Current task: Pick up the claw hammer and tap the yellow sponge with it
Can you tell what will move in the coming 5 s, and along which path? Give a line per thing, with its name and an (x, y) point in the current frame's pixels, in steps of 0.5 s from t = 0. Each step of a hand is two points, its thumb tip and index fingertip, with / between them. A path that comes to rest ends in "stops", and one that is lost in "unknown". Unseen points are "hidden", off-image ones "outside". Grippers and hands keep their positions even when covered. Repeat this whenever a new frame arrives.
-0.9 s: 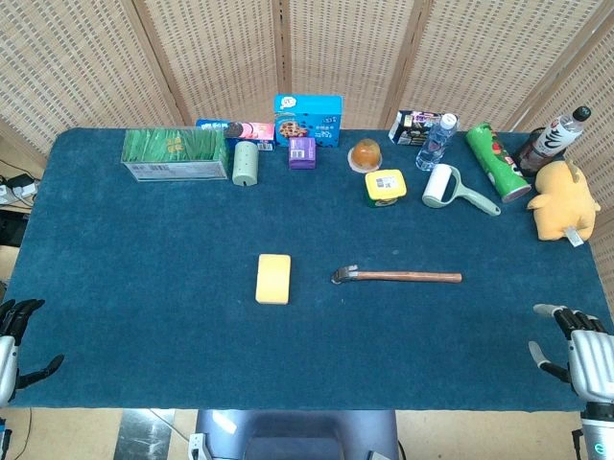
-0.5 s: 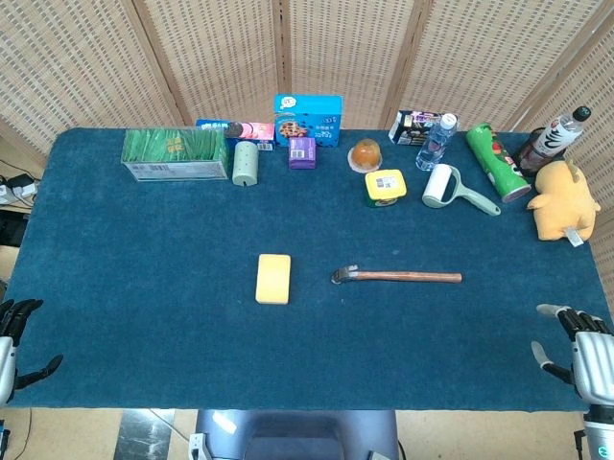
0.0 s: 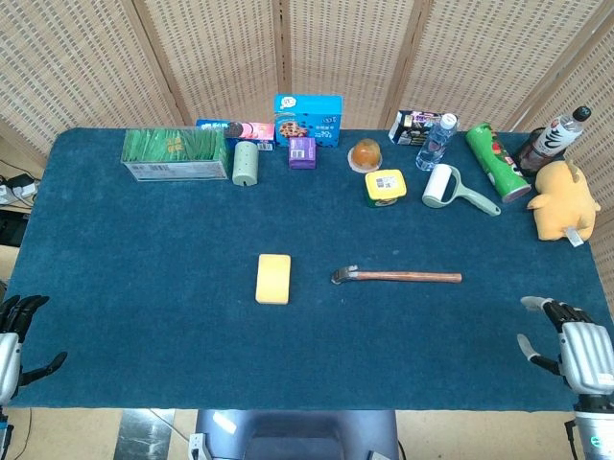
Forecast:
claw hammer: (391, 276) (391, 276) (391, 276) (391, 276) (392, 284) (365, 279) (341, 278) (335, 284) (336, 288) (327, 286) (333, 282)
left robot hand: (66, 354)/(49, 298) (69, 347)/(55, 292) (63, 343)/(48, 289) (57, 342)/(39, 289) (45, 347)/(25, 294) (44, 351)/(26, 298) (42, 354)/(24, 301) (41, 355)/(22, 303) (46, 354)/(27, 301) stops
right robot hand: (520, 336)/(522, 300) (446, 305)/(440, 262) (397, 288)/(387, 245) (390, 287)/(381, 259) (378, 285)/(379, 272) (350, 280)/(356, 268) (326, 281)/(333, 269) (319, 289)/(323, 276) (319, 292)/(322, 280) (310, 288)/(318, 276) (316, 286)/(322, 274)

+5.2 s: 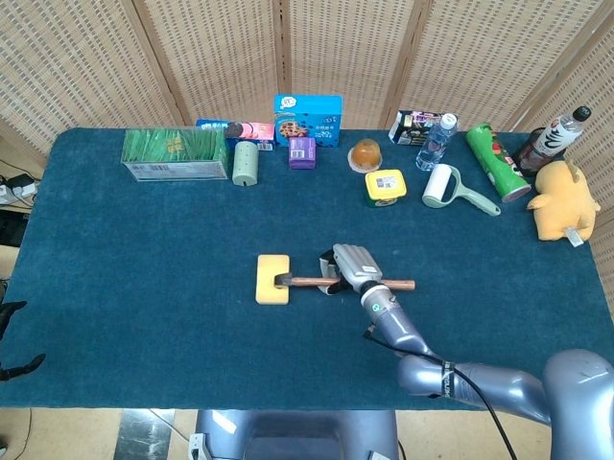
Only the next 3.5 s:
claw hammer: (341, 282) (346, 279) (366, 274) (391, 276) (402, 281) (395, 282) (397, 287) (397, 287)
left robot hand: (44, 356)/(26, 303) (42, 356)/(24, 303) (50, 355)/(33, 302) (53, 356)/(37, 303) (53, 358)/(38, 305) (57, 358)/(41, 306) stops
right robot hand: (320, 287)/(324, 274) (328, 285)/(330, 272) (345, 277)/(350, 265) (371, 278)/(376, 267) (383, 283)/(386, 269) (384, 285)/(378, 259) (398, 278)/(394, 259) (446, 281)/(449, 275)

